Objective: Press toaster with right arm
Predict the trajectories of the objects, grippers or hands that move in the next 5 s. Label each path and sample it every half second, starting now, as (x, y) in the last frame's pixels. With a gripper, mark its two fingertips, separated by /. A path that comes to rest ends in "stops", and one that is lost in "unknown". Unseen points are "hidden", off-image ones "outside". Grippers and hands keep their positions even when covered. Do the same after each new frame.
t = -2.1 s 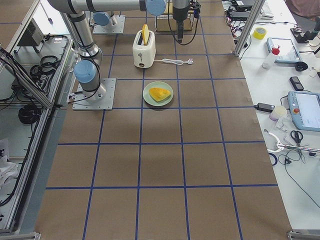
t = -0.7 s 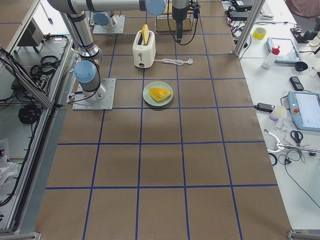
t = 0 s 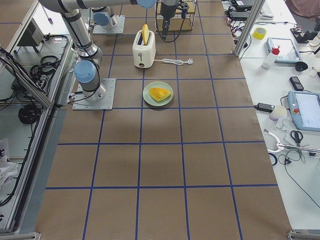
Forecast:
robot gripper: (163, 40)/(163, 38) (154, 39)/(154, 38) (147, 40)/(147, 39) (145, 45)/(145, 44) (143, 49)/(143, 48) (142, 51)/(142, 50) (141, 54)/(141, 53) (141, 56)/(141, 55) (141, 57)/(141, 56) (142, 58)/(142, 57) (142, 60)/(142, 59)

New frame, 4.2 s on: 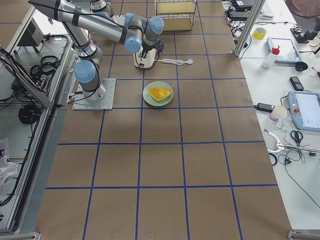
robot gripper: (142, 58)/(142, 56) (142, 59)/(142, 58) (142, 61)/(142, 60) (142, 62)/(142, 61) (147, 56)/(147, 55) (153, 51)/(153, 50) (161, 49)/(161, 48) (169, 46)/(169, 45) (172, 45)/(172, 44) (173, 45)/(173, 44) (175, 46)/(175, 45)

